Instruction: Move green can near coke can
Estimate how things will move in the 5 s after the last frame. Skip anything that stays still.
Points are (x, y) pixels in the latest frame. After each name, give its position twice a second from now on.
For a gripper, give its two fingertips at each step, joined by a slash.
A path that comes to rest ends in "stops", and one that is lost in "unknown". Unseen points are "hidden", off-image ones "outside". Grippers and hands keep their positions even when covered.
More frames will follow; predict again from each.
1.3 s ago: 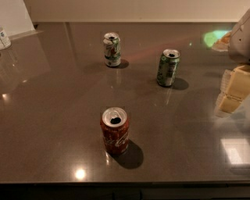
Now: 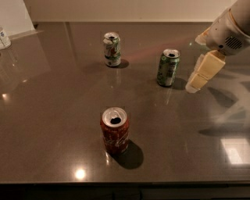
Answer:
green soda can: (168, 68) (168, 68) (168, 68) (168, 68) (168, 68) (169, 69) (171, 70) (172, 72) (173, 80) (172, 91) (164, 102)
robot gripper: (190, 90)/(196, 40) (179, 84)/(189, 40) (170, 79)/(182, 38) (168, 78)/(180, 41) (167, 76)/(178, 43) (167, 75)/(177, 46) (170, 75)/(178, 49) (172, 74)/(179, 52) (175, 82)/(179, 58) (174, 95)/(175, 67) (166, 107)/(163, 78)

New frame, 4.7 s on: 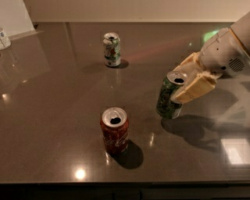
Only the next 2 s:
green soda can: (171, 95) (161, 105) (155, 112) (151, 116) (148, 116)
robot gripper: (173, 99)/(173, 70) (162, 111)/(158, 82) (156, 119)/(150, 90) (153, 123)/(146, 93) (150, 123)/(143, 94)

